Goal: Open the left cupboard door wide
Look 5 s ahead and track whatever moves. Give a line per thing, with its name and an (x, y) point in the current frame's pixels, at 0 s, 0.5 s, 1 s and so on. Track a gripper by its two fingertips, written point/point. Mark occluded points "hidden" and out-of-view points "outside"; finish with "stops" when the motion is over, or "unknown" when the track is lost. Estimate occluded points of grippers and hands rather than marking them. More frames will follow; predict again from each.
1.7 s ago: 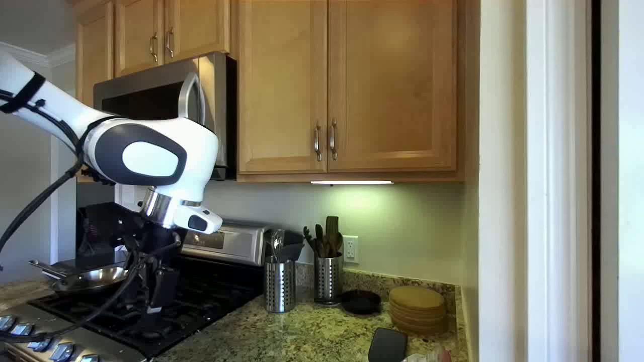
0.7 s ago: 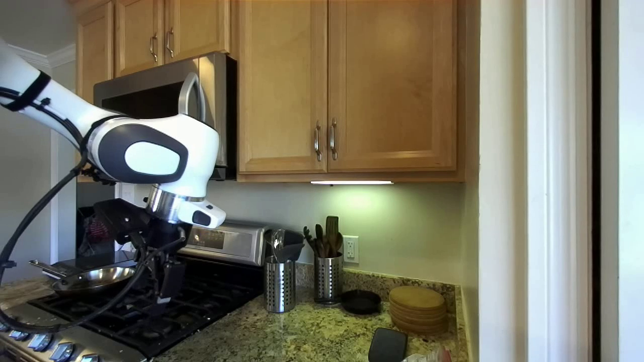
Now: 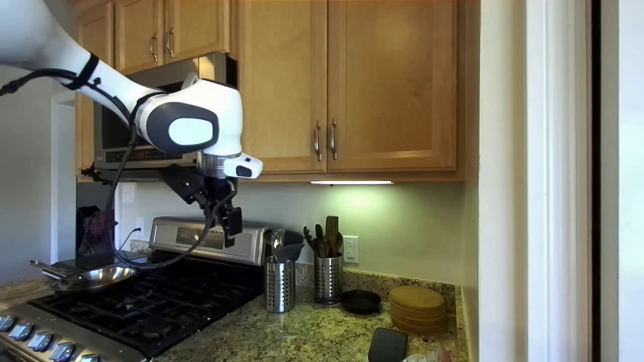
gripper: (230, 246)/(212, 229) (244, 233)/(224, 219) (256, 227)/(236, 215) (289, 198)/(267, 192) (311, 160)/(287, 158) (317, 142)/(294, 141) (324, 142)/(306, 141) (321, 139)/(314, 139) (320, 139)/(316, 139) (316, 138)/(312, 139) (300, 135)/(296, 136)

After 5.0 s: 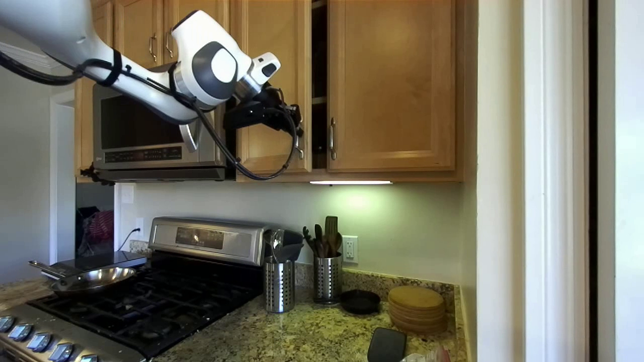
wooden cupboard door with metal handle: (275, 86) (264, 86) (249, 85) (206, 85) (198, 85) (203, 85) stops
gripper: (300, 135)/(296, 136) (277, 132)/(273, 133) (245, 128)/(240, 130) (165, 129)/(148, 134) (148, 134)/(116, 140) (158, 134)/(125, 135) (165, 137)/(132, 136) (170, 167)/(137, 163) (193, 184)/(163, 180) (216, 182)/(189, 179) (245, 163)/(220, 162)

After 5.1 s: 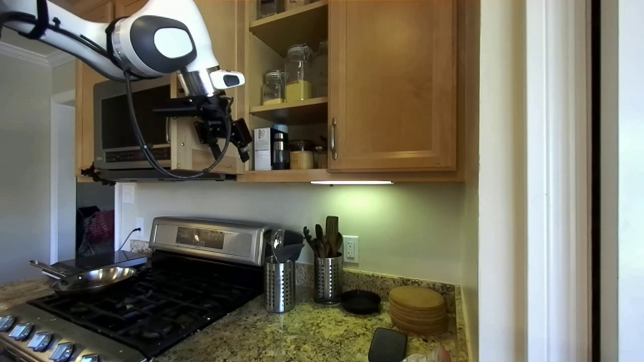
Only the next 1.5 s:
wooden cupboard door with metal handle: (207, 85) (200, 85) (191, 85) (186, 85)
gripper: (246, 161)/(221, 160) (233, 152)/(207, 151) (214, 150)/(186, 148) (226, 173)/(199, 170)

